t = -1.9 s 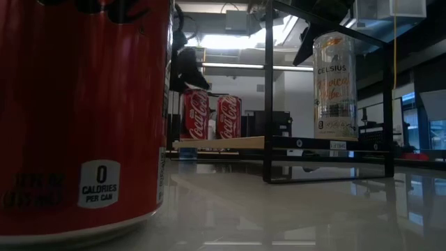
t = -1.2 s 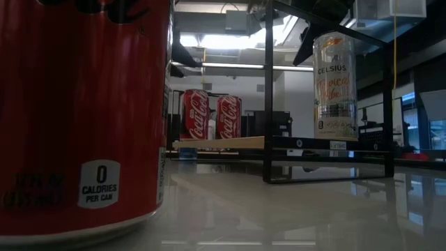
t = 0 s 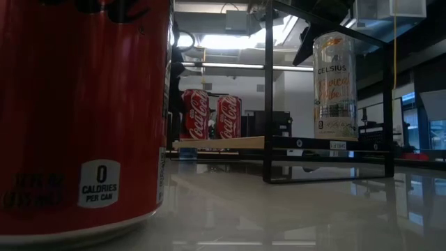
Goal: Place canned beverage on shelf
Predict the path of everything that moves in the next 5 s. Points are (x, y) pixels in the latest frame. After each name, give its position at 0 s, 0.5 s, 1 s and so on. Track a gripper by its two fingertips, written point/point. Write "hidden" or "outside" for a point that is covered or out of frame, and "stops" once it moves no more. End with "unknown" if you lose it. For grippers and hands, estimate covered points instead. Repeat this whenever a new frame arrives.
robot's left gripper: (181, 114)/(187, 114) (185, 111)/(189, 111) (182, 116)/(186, 115) (197, 104)/(200, 102) (198, 115)/(202, 113) (202, 112)/(206, 109) (213, 84)/(217, 79) (218, 62)/(222, 54) (207, 69)/(216, 55) (205, 68)/(214, 55) (207, 67)/(217, 52)

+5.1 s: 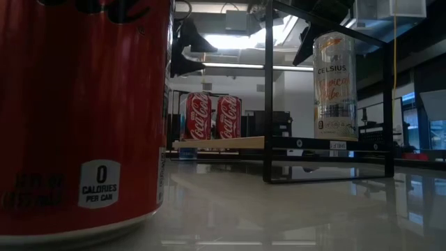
robot's left gripper: (206, 68)/(217, 52) (207, 45)/(211, 26) (196, 34)/(191, 11) (176, 52)/(169, 34) (152, 70)/(141, 53) (146, 97)/(132, 84) (144, 115)/(129, 107) (145, 115)/(131, 107) (144, 118)/(130, 111) (142, 114)/(132, 108) (172, 68)/(168, 54)
robot's right gripper: (298, 57)/(294, 66) (298, 57)/(294, 66) (297, 57)/(294, 66) (297, 57)/(294, 66) (297, 57)/(294, 66) (297, 57)/(294, 66) (297, 57)/(294, 66) (297, 57)/(294, 66) (297, 57)/(294, 66) (301, 47)/(297, 57) (297, 41)/(295, 50)

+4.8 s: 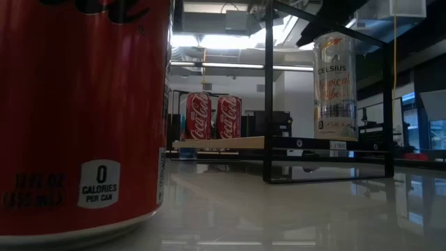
red Coke Zero can with black lettering: hidden (197, 66) (214, 83) (228, 104) (231, 111) stops
robot's left gripper: (157, 87)/(150, 76) (193, 62)/(192, 50) (225, 84)/(225, 78) (231, 104)/(231, 99) (232, 103)/(234, 98) (232, 101)/(234, 97) (221, 74)/(221, 67) (202, 29)/(200, 17) (188, 44)/(187, 33) (188, 62)/(188, 51) (188, 62)/(188, 52)
robot's right gripper: (300, 36)/(297, 46) (294, 50)/(291, 60) (286, 66)/(283, 75) (283, 75)/(280, 84) (283, 76)/(280, 84) (283, 75)/(280, 84) (275, 48)/(273, 60) outside/(263, 17) (239, 31)/(240, 48) (228, 66)/(231, 78) (225, 90)/(229, 97)

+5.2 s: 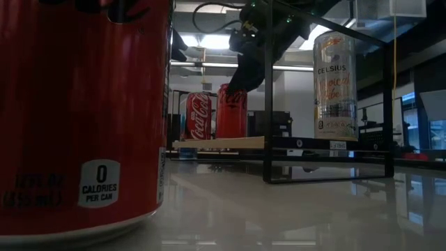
red Coke Zero can with black lettering: (231, 112) (231, 112) (234, 112) (245, 112) stops
robot's left gripper: (187, 62)/(188, 52) (187, 63)/(188, 52) (187, 63)/(188, 52) (187, 63)/(188, 52) (187, 63)/(188, 53) (187, 63)/(188, 53) (187, 63)/(188, 53) (187, 63)/(188, 53) (187, 63)/(188, 53) (187, 63)/(188, 53) (191, 54)/(198, 48)
robot's right gripper: (226, 92)/(230, 98) (227, 95)/(230, 100) (230, 97)/(233, 101) (241, 93)/(243, 98) (240, 95)/(242, 99) (239, 98)/(241, 102) (240, 99)/(242, 103) (240, 99)/(242, 103) (240, 99)/(243, 104) (245, 87)/(247, 93) (254, 65)/(256, 72)

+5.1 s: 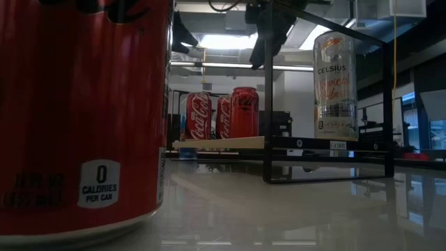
blue Red Bull can: (188, 130) (188, 130) (188, 130) (188, 130) (188, 130) (188, 130) (188, 130) (188, 130) (188, 129) (185, 124) (182, 119)
robot's left gripper: (190, 54)/(197, 48) (176, 65)/(184, 61) (177, 101)/(181, 99) (178, 112)/(180, 111) (183, 114)/(182, 115) (186, 117)/(185, 118) (189, 117)/(188, 118) (192, 115)/(191, 117) (194, 122)/(194, 123) (195, 121)/(195, 122) (190, 116)/(191, 116)

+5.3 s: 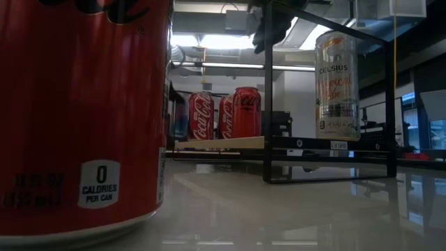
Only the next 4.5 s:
blue Red Bull can: (180, 116) (183, 76) (191, 48) (219, 66) (247, 83) (245, 99) (239, 106) (240, 107) stops
robot's left gripper: (182, 100)/(184, 101) (168, 57)/(173, 57) (189, 29)/(191, 22) (220, 32)/(223, 21) (246, 61)/(256, 54) (240, 78)/(253, 73) (235, 85)/(248, 82) (237, 90)/(252, 87) (238, 90)/(253, 86) (237, 91)/(255, 86)
robot's right gripper: (253, 44)/(256, 53) (282, 27)/(281, 40) (289, 35)/(286, 48) (282, 46)/(278, 59) stops

